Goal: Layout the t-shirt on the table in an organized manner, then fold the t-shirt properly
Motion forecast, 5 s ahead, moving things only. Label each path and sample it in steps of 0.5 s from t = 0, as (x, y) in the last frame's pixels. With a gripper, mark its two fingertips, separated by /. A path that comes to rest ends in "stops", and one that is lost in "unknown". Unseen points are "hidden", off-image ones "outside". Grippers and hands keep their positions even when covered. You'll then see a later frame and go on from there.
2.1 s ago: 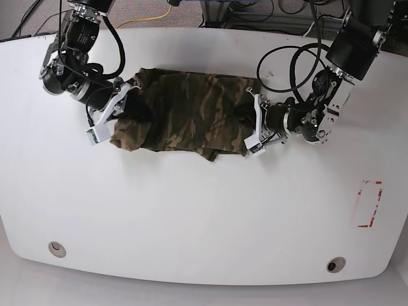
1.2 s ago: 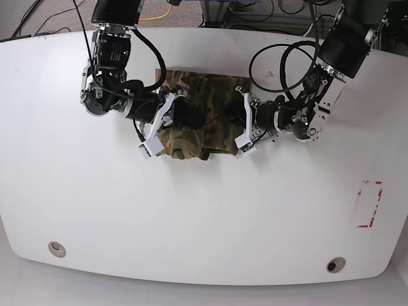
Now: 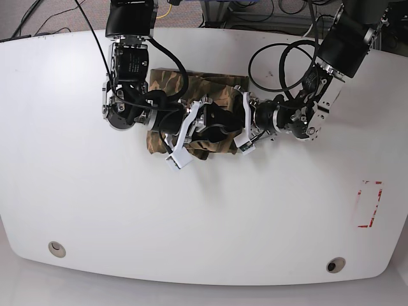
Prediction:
camouflage t-shirt: (196, 113) (207, 112) (218, 111) (226, 111) stops
robot's left gripper: (228, 115)/(226, 113) (249, 123)/(247, 120) (262, 149)/(253, 140) (306, 194)/(294, 187) (267, 182)/(256, 174) (262, 153)/(252, 145) (273, 142)/(263, 133) (268, 130)/(258, 120) (245, 105)/(238, 92) (224, 96)/(217, 82) (230, 95)/(224, 82)
robot's right gripper: (236, 132)/(224, 140) (217, 138)/(205, 146) (211, 140)/(199, 147) (203, 150)/(190, 158) (201, 159)/(200, 160) (223, 136)/(222, 137) (242, 136)/(241, 137) (229, 178)/(228, 179) (204, 158)/(203, 159) (213, 134)/(211, 135) (221, 130)/(220, 131)

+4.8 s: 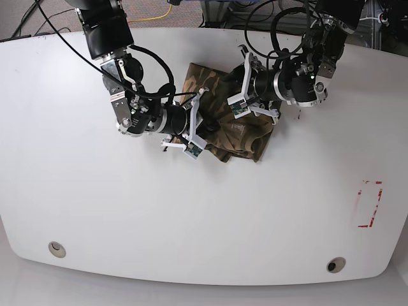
camouflage t-shirt: (226, 111) (226, 111) (226, 111) (226, 111) (226, 113) (226, 115) (226, 115) (226, 115) (226, 115) (228, 117) (233, 118)
robot's left gripper: (229, 98)/(222, 85) (233, 92)/(226, 79) (235, 89)/(228, 77) (235, 89)/(228, 77) (235, 89)/(228, 77) (234, 86)/(227, 74) (225, 98)/(219, 84) (245, 120)/(235, 109) (243, 112)/(233, 103) (252, 132)/(243, 125) (273, 152)/(262, 142)
robot's right gripper: (217, 129)/(216, 130) (222, 145)/(221, 146) (218, 159)/(217, 161) (225, 133)/(224, 135) (234, 150)/(234, 151) (225, 179)/(224, 180) (217, 170)/(215, 171) (202, 155)/(201, 156) (197, 150)/(196, 151) (199, 120)/(198, 121) (194, 130)/(192, 132)

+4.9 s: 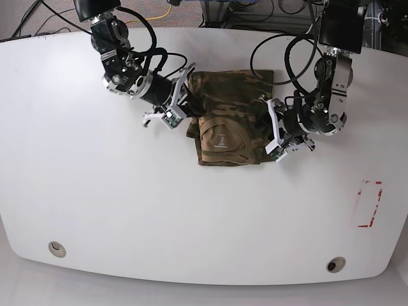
camouflage t-shirt: (233, 118) (233, 118) (233, 118) (255, 118) (278, 117) (299, 112) (321, 107) (342, 102) (364, 107) (377, 107) (385, 105)
robot's left gripper: (269, 143)/(259, 134) (246, 148)/(234, 138) (199, 152)/(186, 145) (203, 137)/(189, 134) (248, 137)/(234, 134) (304, 131)/(291, 128) (285, 132)/(271, 130) (301, 103)/(287, 104) (344, 92)/(331, 92) (335, 111)/(321, 110) (341, 135)/(329, 135)
robot's right gripper: (200, 121)/(199, 122) (170, 155)/(169, 156) (135, 166)/(134, 167) (128, 168)/(127, 169) (129, 167)/(127, 168) (130, 161)/(128, 162) (133, 157)/(131, 158) (133, 159)/(132, 160) (135, 157)/(134, 158) (136, 156)/(135, 157) (138, 153)/(136, 154)

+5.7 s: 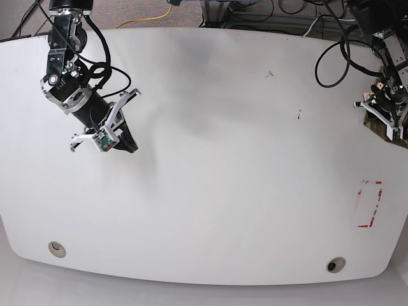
robot's left gripper: (383, 122)/(372, 123) (377, 147)/(364, 145) outside/(405, 113) outside (395, 126)/(391, 127) (390, 133)/(387, 134) (372, 173)/(367, 173) (296, 189)/(291, 188) (267, 134)/(262, 132) (271, 61)/(266, 59) (270, 0)/outside
robot's right gripper: (134, 151)/(133, 152) (135, 149)/(134, 150) (135, 149)/(134, 151) (139, 149)/(138, 150) (140, 149)/(139, 150) (140, 144)/(138, 145) (134, 148)/(132, 149) (129, 154)/(128, 155) (106, 117)/(104, 117) (107, 55)/(105, 55) (112, 1)/(110, 1)

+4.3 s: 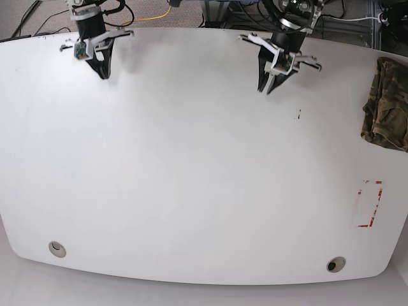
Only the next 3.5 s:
robot's left gripper: (267, 92)/(262, 90) (270, 17)/(265, 15) outside outside outside outside (286, 0)/outside (285, 1)/(280, 1)
robot's right gripper: (105, 79)/(104, 79) (107, 20)/(105, 20) outside outside outside outside outside (148, 1)/(148, 1)

